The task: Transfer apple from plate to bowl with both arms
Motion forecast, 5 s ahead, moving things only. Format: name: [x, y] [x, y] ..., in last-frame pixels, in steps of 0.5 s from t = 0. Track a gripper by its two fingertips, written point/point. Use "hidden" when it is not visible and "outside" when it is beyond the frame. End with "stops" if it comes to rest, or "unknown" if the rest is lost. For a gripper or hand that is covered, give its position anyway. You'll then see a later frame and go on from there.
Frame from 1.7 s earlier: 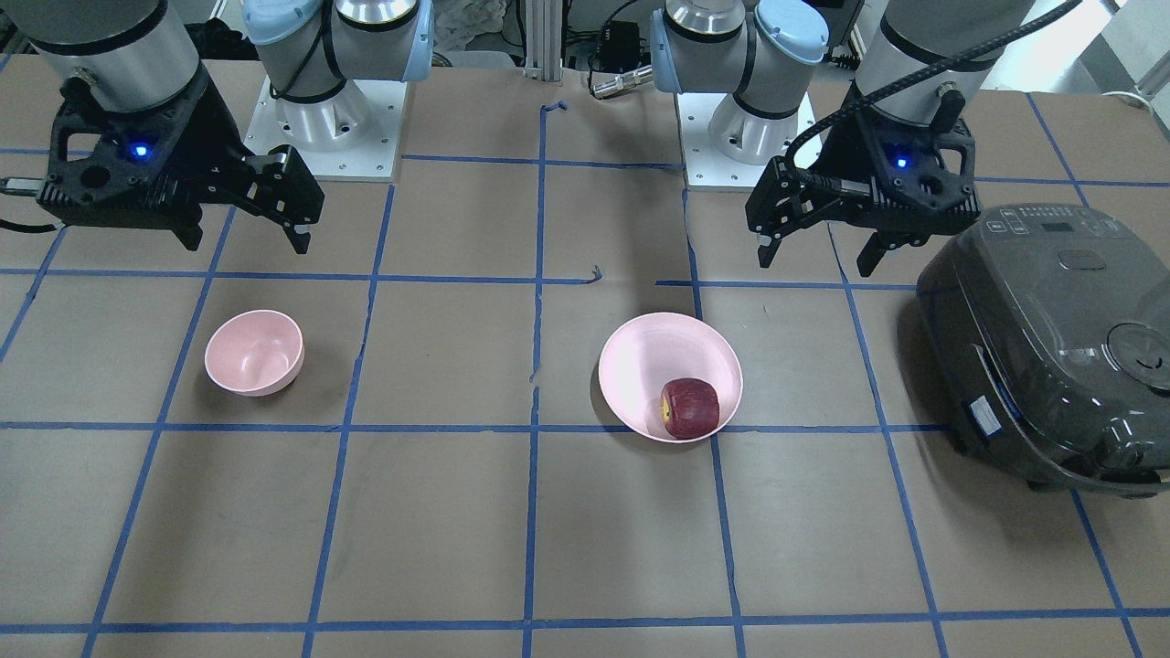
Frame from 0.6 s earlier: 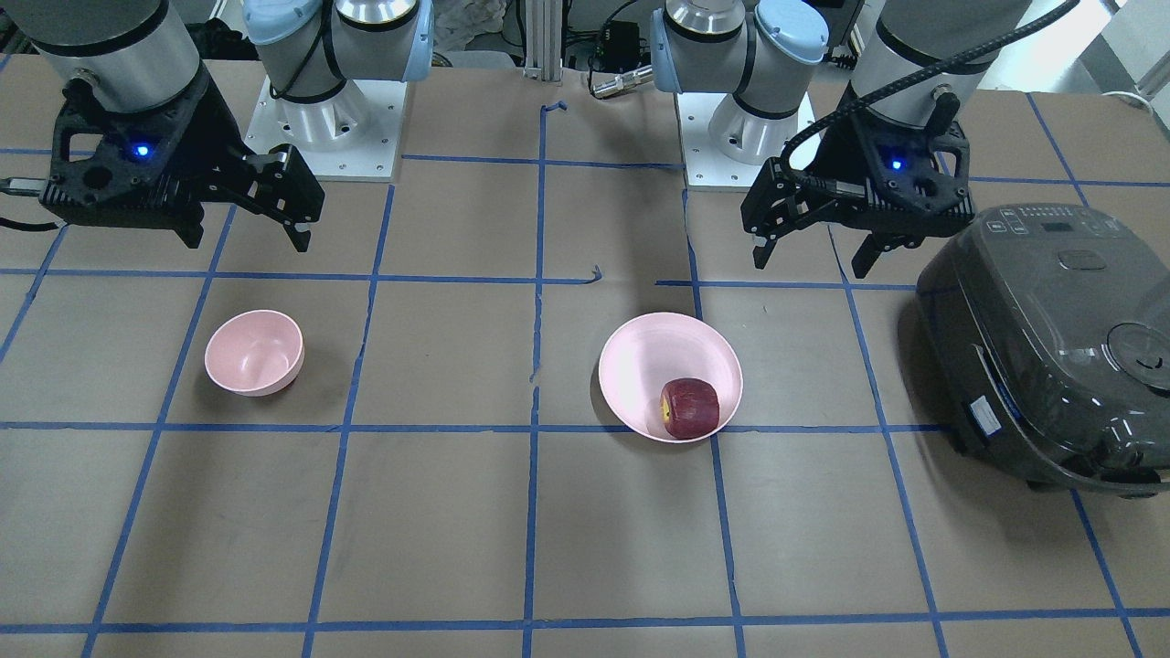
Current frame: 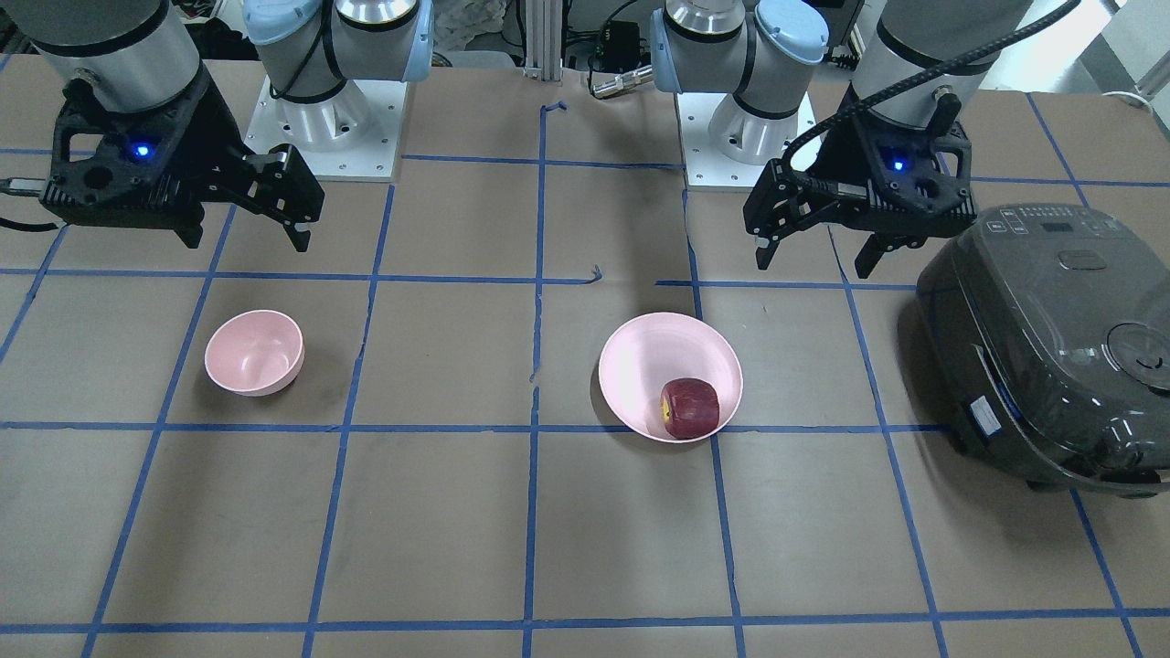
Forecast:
red apple: [689, 406] [689, 406] [689, 406] [689, 406] [689, 406] [689, 406] [689, 406] [689, 406] [689, 406] [687, 407] [656, 390]
small pink bowl: [254, 353] [254, 353] [254, 353] [254, 353] [254, 353] [254, 353] [254, 353] [254, 353] [254, 353] [295, 367] [383, 368]
robot's left gripper: [857, 273]/[766, 266] [859, 274]/[768, 267] [858, 274]/[767, 268] [850, 279]/[760, 272] [806, 343]/[728, 343] [756, 372]/[688, 373] [731, 387]/[668, 386] [724, 399]/[663, 399] [719, 408]/[662, 407] [712, 415]/[665, 414] [688, 400]/[638, 395]
robot's right gripper: [301, 243]/[203, 240] [301, 243]/[202, 240] [300, 242]/[202, 239] [300, 243]/[201, 239] [272, 252]/[174, 246] [206, 284]/[119, 282] [218, 341]/[146, 342] [235, 348]/[179, 350] [219, 353]/[211, 353] [246, 372]/[243, 372] [360, 366]/[357, 366]

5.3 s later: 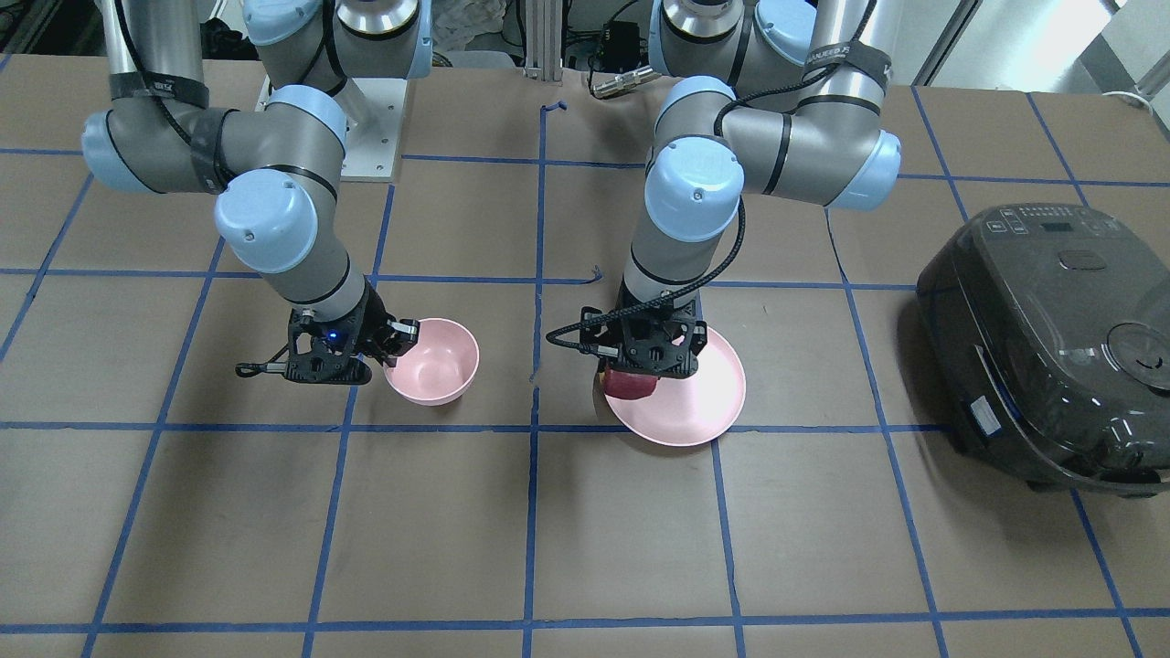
red apple: [629, 373] [593, 353] [558, 345] [494, 349] [460, 356] [436, 363] stops
robot's left gripper: [657, 377]/[606, 372] [623, 355]/[573, 349] [580, 345]/[529, 345] [519, 339]/[470, 350] [467, 350]/[418, 362] [460, 356]/[412, 367] [479, 358]/[412, 366] [541, 355]/[470, 355] [682, 333]/[606, 330] [819, 303]/[730, 299] [843, 291]/[751, 287]
robot's right gripper: [391, 359]/[389, 359] [403, 365]/[365, 365] [377, 334]/[299, 330] [348, 280]/[256, 276] [341, 267]/[246, 263] stops

